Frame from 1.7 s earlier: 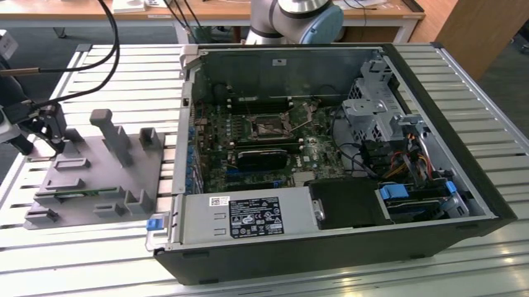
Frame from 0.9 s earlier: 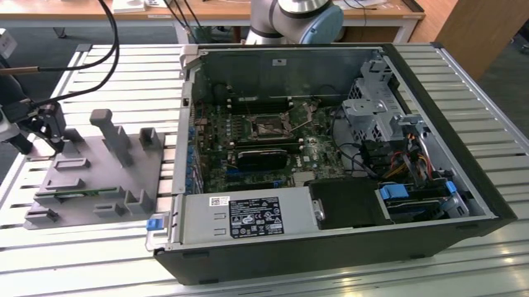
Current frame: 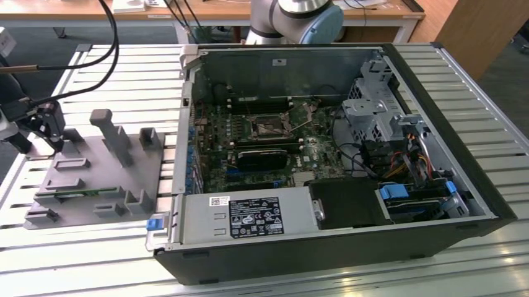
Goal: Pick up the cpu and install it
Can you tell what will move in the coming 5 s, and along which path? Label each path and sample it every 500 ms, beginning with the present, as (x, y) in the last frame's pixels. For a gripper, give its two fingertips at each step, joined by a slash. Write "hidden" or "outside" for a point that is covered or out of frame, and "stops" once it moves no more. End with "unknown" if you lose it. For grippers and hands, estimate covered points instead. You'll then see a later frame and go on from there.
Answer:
silver square CPU: (41, 148) (40, 148) (39, 147) (38, 147) (37, 146) (36, 145) (35, 144) (34, 144) stops
gripper: (62, 155)/(34, 157) (61, 154)/(34, 156) (61, 154)/(33, 156) (60, 154)/(32, 155) (59, 152)/(31, 154) (58, 151)/(30, 153) (57, 150)/(29, 152) (56, 149)/(28, 151) stops

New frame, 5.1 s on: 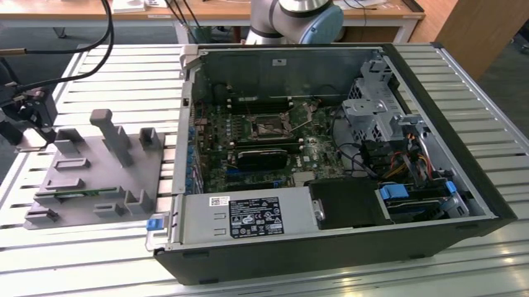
silver square CPU: (31, 141) (31, 141) (30, 139) (28, 138) (26, 136) (25, 134) (23, 133) (21, 132) (20, 130) stops
gripper: (54, 147)/(25, 148) (53, 146)/(24, 148) (53, 145)/(24, 147) (52, 144)/(23, 146) (50, 142)/(20, 144) (48, 140)/(18, 142) (47, 139)/(17, 141) (46, 138)/(16, 139) (45, 137)/(15, 138) stops

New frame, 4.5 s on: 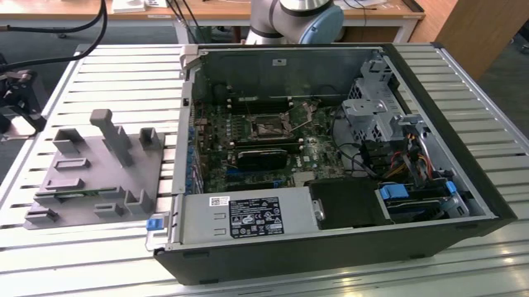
silver square CPU: (18, 129) (17, 128) (16, 126) (15, 125) (13, 123) (12, 122) (10, 120) (8, 118) (6, 116) (5, 114) (3, 112)
gripper: (44, 135)/(14, 137) (43, 134)/(12, 136) (42, 133)/(11, 135) (41, 131)/(10, 133) (39, 130)/(8, 132) (38, 129)/(7, 130) (37, 127)/(5, 129) (35, 125)/(3, 127) (33, 123)/(1, 125) (32, 122)/outside (30, 120)/outside

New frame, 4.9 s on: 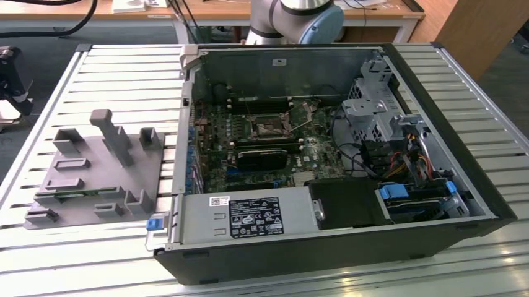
silver square CPU: (3, 113) (3, 110) (2, 107) (2, 103) (1, 100) hidden hidden hidden hidden hidden hidden
gripper: (30, 120)/outside (28, 117)/outside (24, 112)/outside (20, 108)/outside (18, 106)/outside (16, 104)/outside (14, 101)/outside (11, 98)/outside (8, 95)/outside (3, 89)/outside outside

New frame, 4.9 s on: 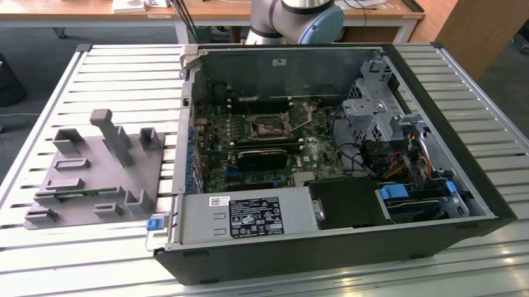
silver square CPU: hidden hidden hidden hidden hidden hidden (0, 69) (1, 66) (3, 64) (7, 64) (13, 64)
gripper: outside outside outside (2, 77)/outside (7, 77)/outside (13, 76)/outside (18, 76)/outside (24, 76)/outside (30, 76)/outside (37, 76)/outside (43, 75)/(5, 76)

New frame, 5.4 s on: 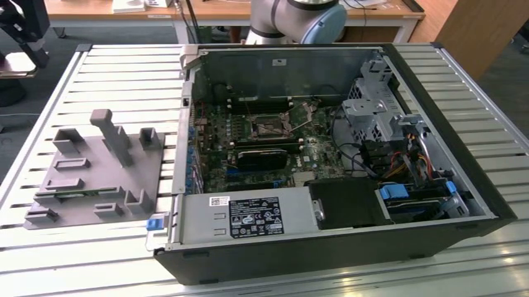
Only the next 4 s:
silver square CPU: (17, 64) (23, 64) (28, 64) (34, 64) (38, 64) (43, 64) (48, 64) (53, 64) (58, 64)
gripper: (47, 75)/(10, 76) (53, 75)/(16, 76) (58, 75)/(21, 76) (63, 75)/(27, 76) (68, 74)/(31, 76) (73, 74)/(36, 75) (77, 74)/(41, 75) (82, 74)/(45, 75) (87, 74)/(51, 75)

